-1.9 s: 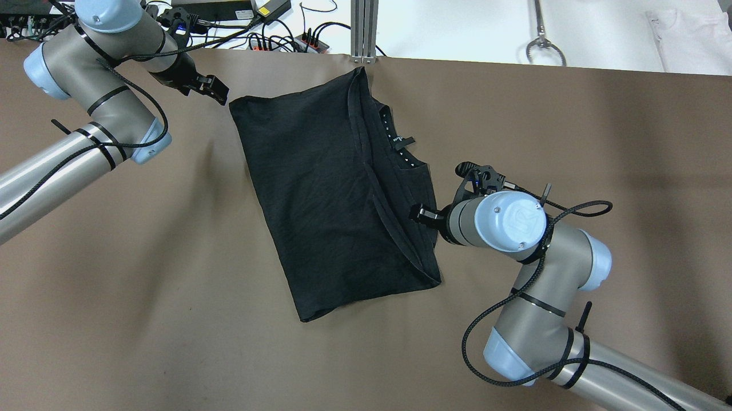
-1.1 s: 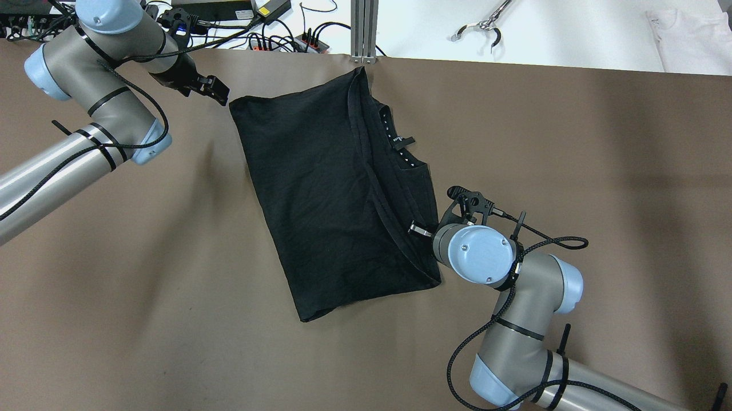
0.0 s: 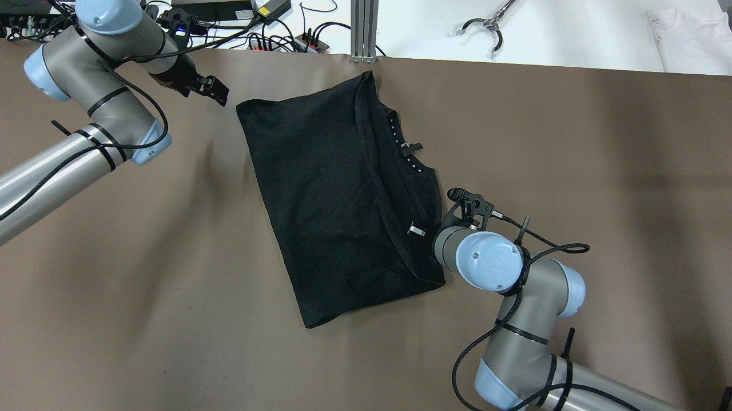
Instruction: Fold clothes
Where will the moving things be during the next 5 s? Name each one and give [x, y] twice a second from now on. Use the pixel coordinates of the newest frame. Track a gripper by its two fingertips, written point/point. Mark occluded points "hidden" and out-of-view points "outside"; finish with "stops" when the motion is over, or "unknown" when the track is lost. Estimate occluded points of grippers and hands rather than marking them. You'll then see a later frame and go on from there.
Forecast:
black shirt: [342, 200] [344, 220] [344, 228] [344, 228] [344, 228] [344, 228] [344, 228] [344, 228] [344, 228] [344, 228] [350, 233]
robot's right gripper: [424, 237]/[424, 237] [411, 276]/[411, 276] [404, 292]/[404, 292] [407, 268]/[428, 273] [396, 269]/[438, 267] [388, 298]/[422, 282] [382, 322]/[406, 308] [378, 328]/[398, 315] [386, 322]/[389, 320] [389, 320]/[389, 320] [421, 323]/[421, 323]

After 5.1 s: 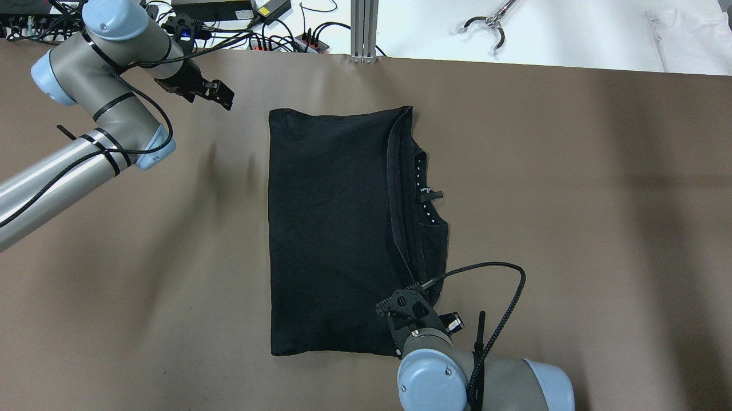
robot's right gripper: [427, 326]/[427, 326] [426, 343]/[429, 343] [399, 288]/[435, 279] [398, 269]/[436, 256] [406, 275]/[442, 262] [432, 252]/[467, 239] [433, 236]/[469, 224] [392, 216]/[430, 205] [397, 211]/[432, 200] [413, 205]/[448, 193] [438, 197]/[473, 186]

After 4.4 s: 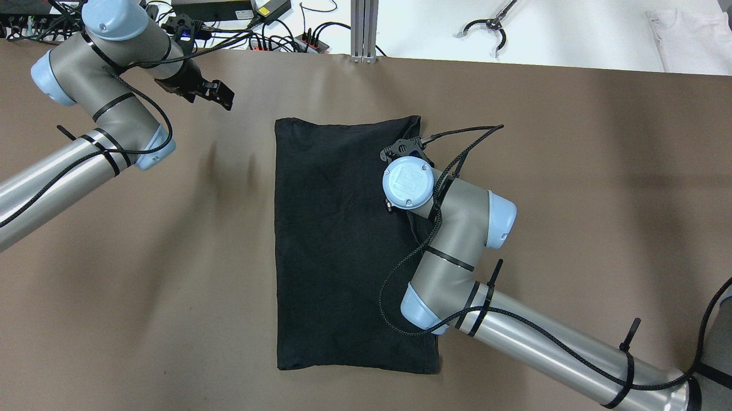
robot's left gripper: [197, 100]/[231, 107] [197, 100]/[231, 107] [195, 99]/[230, 105] [186, 121]/[223, 116] [192, 203]/[228, 186] [220, 306]/[256, 288] [258, 354]/[293, 334] [266, 352]/[296, 335] [270, 354]/[295, 340] [277, 361]/[301, 348] [285, 358]/[298, 351]
robot's right gripper: [406, 207]/[441, 195] [434, 198]/[469, 187] [429, 191]/[469, 189] [416, 214]/[452, 231] [412, 232]/[441, 258] [419, 253]/[447, 281] [421, 256]/[449, 283] stops

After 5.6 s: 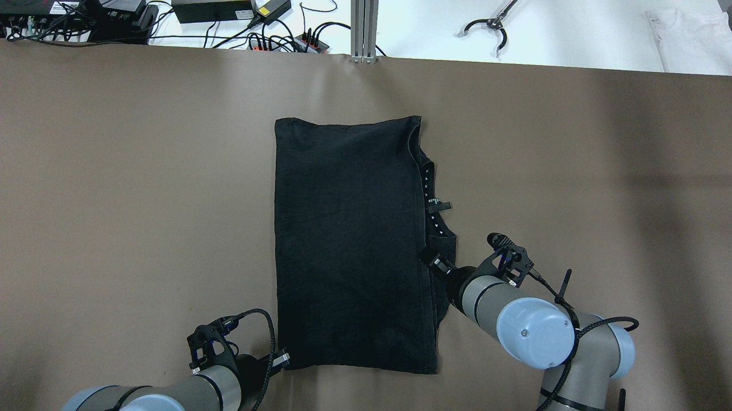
black shirt: [358, 247] [358, 247] [358, 247] [358, 247] [358, 247] [359, 248] [361, 252] [364, 266] [368, 236] [366, 216] [368, 206]
robot's left gripper: [287, 356]/[294, 352] [290, 352]/[291, 352] [291, 352]/[291, 352] [290, 351]/[290, 351] [290, 350]/[290, 350] [291, 350]/[291, 350] [294, 346]/[294, 346] [292, 336]/[292, 336] [293, 243]/[294, 243] [293, 174]/[293, 174] [296, 141]/[296, 141]
robot's right gripper: [425, 258]/[453, 284] [422, 263]/[451, 289] [422, 299]/[453, 322] [416, 320]/[445, 340] [423, 322]/[437, 333] [429, 324]/[430, 324] [427, 328]/[428, 329] [426, 336]/[427, 337] [439, 274]/[440, 274] [437, 218]/[438, 218] [415, 179]/[415, 179]

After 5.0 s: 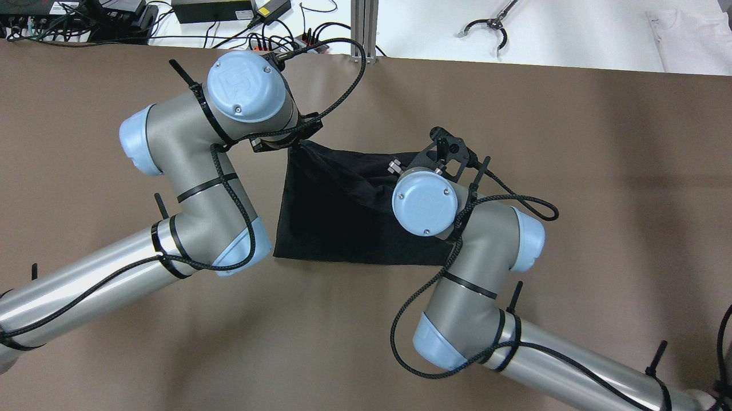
black shirt: [368, 207] [371, 203] [373, 200] [375, 197] [375, 196] [378, 194] [382, 190] stops
robot's left gripper: [296, 142]/[296, 142] [303, 131]/[305, 130] [283, 109]/[316, 99] [277, 107]/[316, 95] [275, 107]/[314, 95] [270, 109]/[309, 97] [258, 116]/[298, 103] [243, 121]/[284, 110] [112, 118]/[156, 122] outside outside
robot's right gripper: [416, 181]/[417, 182] [425, 160]/[427, 161] [424, 136]/[449, 152] [409, 156]/[433, 181] [409, 156]/[416, 166] [432, 138]/[432, 138] [442, 122]/[449, 129] [425, 121]/[458, 136] [518, 147]/[557, 139] [679, 129]/[725, 106] outside

